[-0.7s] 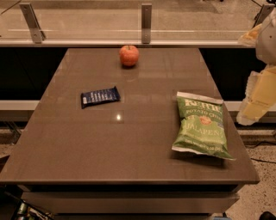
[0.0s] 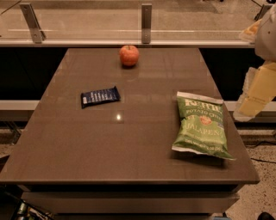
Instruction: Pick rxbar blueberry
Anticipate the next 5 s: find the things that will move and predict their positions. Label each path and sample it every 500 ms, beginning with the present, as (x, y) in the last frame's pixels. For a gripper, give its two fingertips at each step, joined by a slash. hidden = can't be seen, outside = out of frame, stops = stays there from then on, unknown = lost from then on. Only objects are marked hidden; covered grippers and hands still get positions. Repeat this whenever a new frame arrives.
robot gripper: (241, 118)/(242, 36) (226, 111)/(231, 29) (210, 104)/(219, 23) (195, 101)/(200, 24) (179, 97)/(181, 24) (166, 95)/(165, 25) (158, 95)/(156, 29) (149, 95)/(146, 32) (141, 96)/(137, 37) (133, 99)/(129, 44) (126, 104)/(121, 54)

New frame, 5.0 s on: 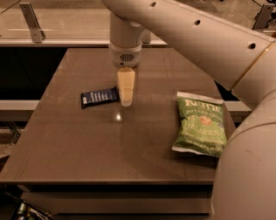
dark blue rxbar blueberry: (100, 97) (100, 97) (100, 97) (100, 97) (100, 97) (101, 97) (102, 98) (102, 98) (104, 92) (106, 85) (107, 77)
robot gripper: (126, 104)/(121, 54) (117, 109)/(111, 61) (110, 113)/(102, 67) (104, 114)/(96, 70) (101, 114)/(94, 72) (100, 112)/(94, 80) (98, 105)/(95, 91) (98, 104)/(95, 92) (100, 99)/(97, 87) (103, 92)/(100, 79) (104, 85)/(102, 72)

